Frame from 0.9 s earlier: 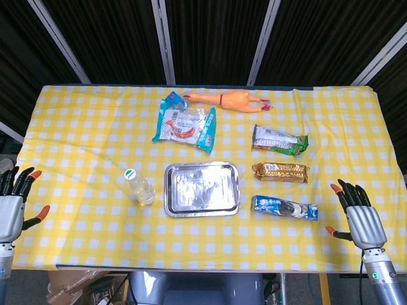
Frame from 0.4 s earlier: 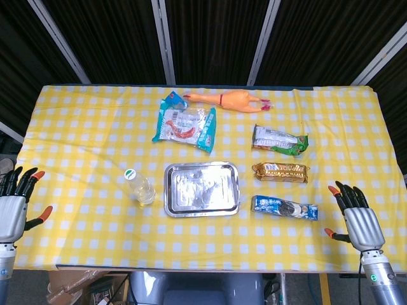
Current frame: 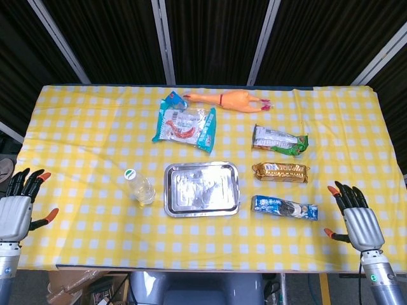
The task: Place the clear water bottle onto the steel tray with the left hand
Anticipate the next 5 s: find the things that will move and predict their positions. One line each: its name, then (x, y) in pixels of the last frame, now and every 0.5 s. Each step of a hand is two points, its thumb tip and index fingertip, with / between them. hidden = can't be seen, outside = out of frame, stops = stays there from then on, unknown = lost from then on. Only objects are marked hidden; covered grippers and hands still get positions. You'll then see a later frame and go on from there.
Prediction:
clear water bottle: (141, 187) (141, 187) (141, 187) (141, 187) (140, 178) (153, 170) (173, 163) (157, 168) (156, 173) (187, 179) (156, 174)
left hand: (58, 209)/(51, 173) (108, 210)/(106, 175) (136, 204)/(131, 172) (148, 198)/(150, 177) (149, 190)/(151, 172) (162, 183)/(164, 165) (182, 178)/(186, 158) (166, 181)/(167, 162) (165, 187)/(167, 167) (194, 193)/(198, 172) (167, 186)/(168, 165)

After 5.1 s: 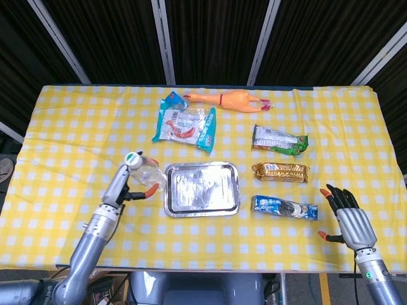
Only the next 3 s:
clear water bottle: (146, 172) (170, 184) (163, 176) (191, 177) (198, 184) stops
left hand: (158, 184)/(158, 163) (181, 198)/(181, 178) (174, 188)/(175, 170) (200, 187)/(201, 170) (207, 201)/(205, 173) (179, 208)/(175, 165) (70, 201)/(60, 165)

